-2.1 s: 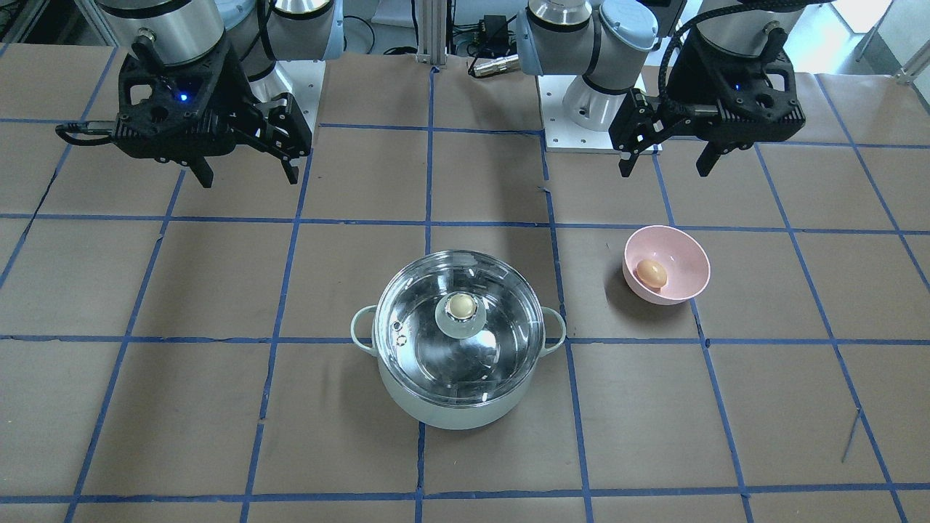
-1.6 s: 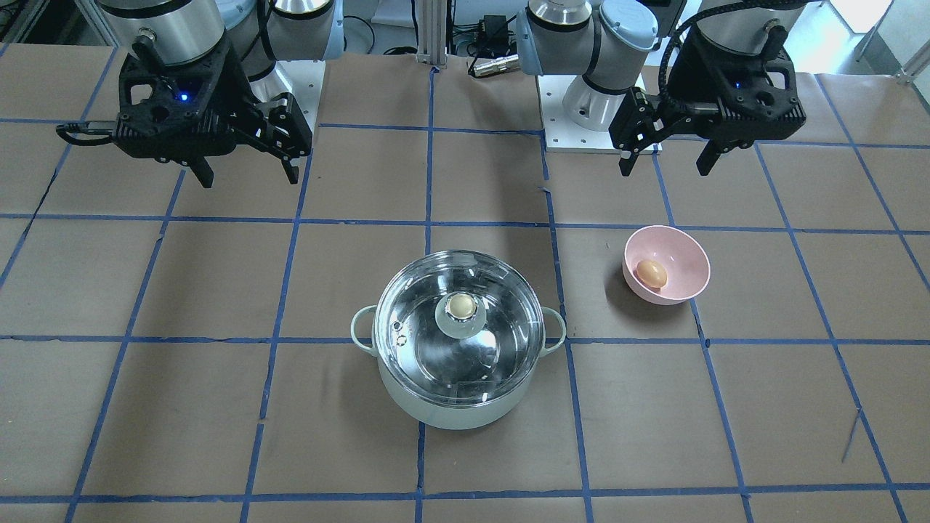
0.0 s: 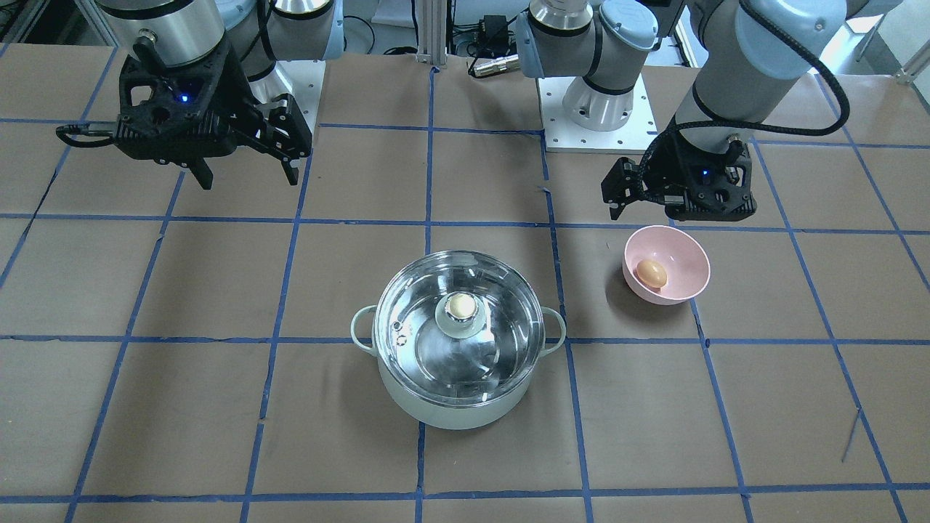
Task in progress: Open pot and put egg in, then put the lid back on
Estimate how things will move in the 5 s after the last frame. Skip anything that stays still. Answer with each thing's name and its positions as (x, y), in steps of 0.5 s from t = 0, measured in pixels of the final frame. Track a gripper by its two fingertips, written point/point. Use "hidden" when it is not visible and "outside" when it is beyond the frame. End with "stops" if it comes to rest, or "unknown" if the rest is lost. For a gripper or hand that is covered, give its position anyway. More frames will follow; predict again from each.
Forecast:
robot's left gripper: (676, 216)/(615, 215) (681, 232)/(622, 228) (684, 241)/(630, 237) (697, 252)/(646, 244) (683, 255)/(635, 247) (683, 257)/(636, 250) (685, 256)/(638, 253) (679, 256)/(634, 263) (681, 265)/(637, 273) (675, 264)/(632, 272) (672, 262)/(630, 271)
robot's right gripper: (291, 180)/(212, 183) (290, 181)/(211, 184) (290, 182)/(210, 184) (291, 182)/(211, 185) (294, 185)/(215, 189) (292, 183)/(212, 186) (290, 178)/(211, 181) (292, 178)/(212, 181) (293, 177)/(214, 180) (324, 203)/(244, 206) (457, 269)/(384, 269)

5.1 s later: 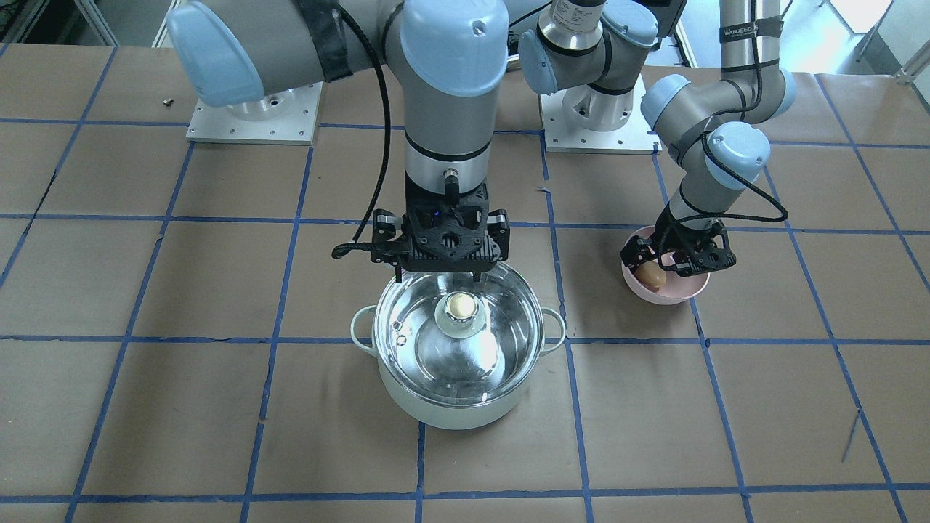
glass pot lid: (459, 327) (459, 327) (459, 327) (460, 327) (460, 327) (392, 299) (301, 261) (222, 226) (202, 200) stops
brown egg: (651, 273) (654, 271) (656, 268) (659, 269) (662, 271) (666, 269) (672, 266) (663, 265) (597, 278) (564, 309) (531, 341)
robot's left gripper: (672, 262)/(630, 271) (674, 261)/(631, 269) (670, 263)/(634, 269) (665, 267)/(643, 270) (666, 268)/(644, 271) (679, 270)/(655, 274) (689, 265)/(664, 268) (679, 263)/(650, 264) (604, 280)/(573, 279) (534, 317)/(503, 316) (537, 339)/(505, 340)
robot's right gripper: (470, 277)/(399, 277) (490, 298)/(424, 300) (494, 306)/(430, 311) (493, 311)/(431, 318) (483, 314)/(444, 319) (466, 307)/(430, 310) (330, 257)/(289, 259) (232, 203)/(187, 206) (213, 177)/(167, 181) stops

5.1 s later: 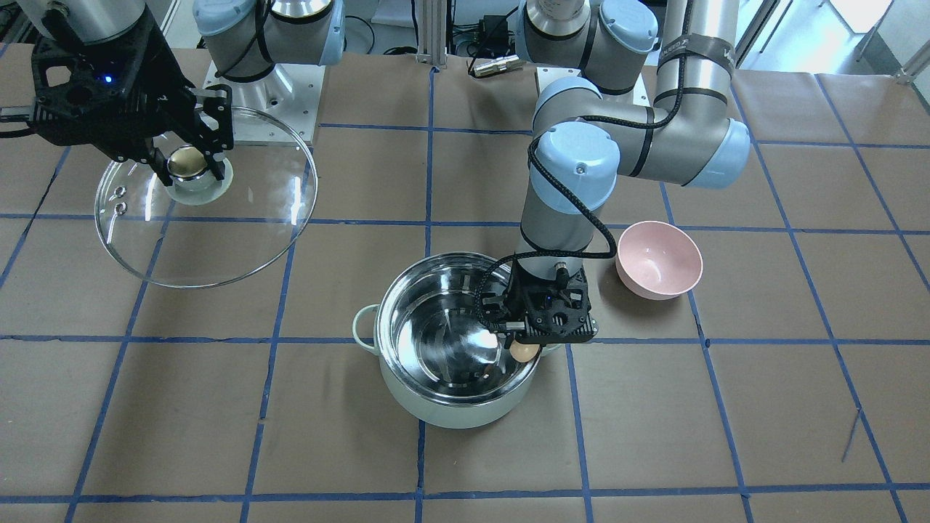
glass pot lid: (206, 198) (218, 211) (230, 224) (272, 252) (314, 279) (356, 307) (410, 315) (464, 322) stops
robot's left gripper: (538, 341)/(507, 343) (522, 338)/(491, 339) (526, 337)/(496, 340) (537, 330)/(490, 334) (583, 300)/(519, 302) (658, 215)/(589, 207) (669, 169)/(599, 156) (679, 173)/(607, 160) (697, 165)/(623, 157) stops
robot's right gripper: (218, 174)/(172, 178) (221, 179)/(175, 184) (245, 198)/(198, 204) (245, 204)/(199, 210) (246, 227)/(198, 234) (363, 289)/(320, 289) (459, 298)/(421, 295) (489, 304)/(453, 302) (492, 311)/(457, 310) stops

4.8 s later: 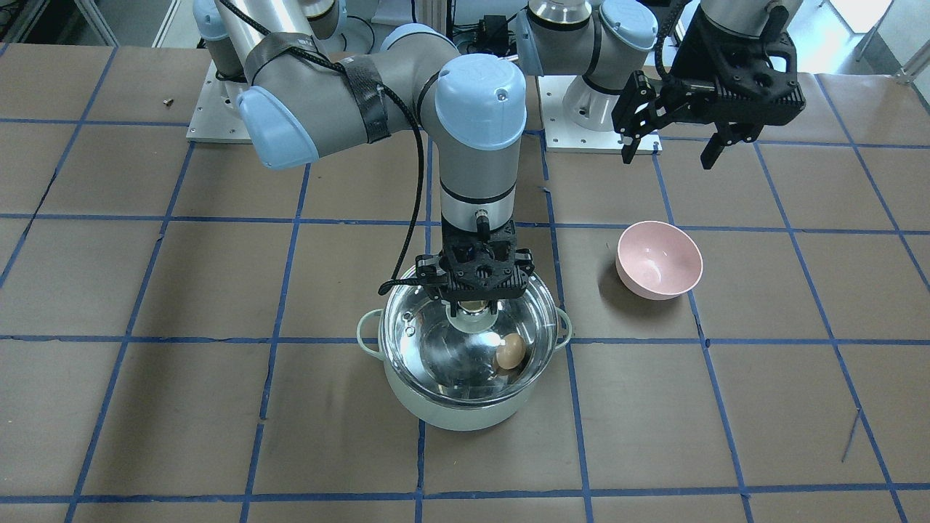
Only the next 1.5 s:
robot's right gripper: (489, 310)/(454, 312) (488, 312)/(454, 315) (492, 312)/(449, 316) (470, 308)/(419, 312)

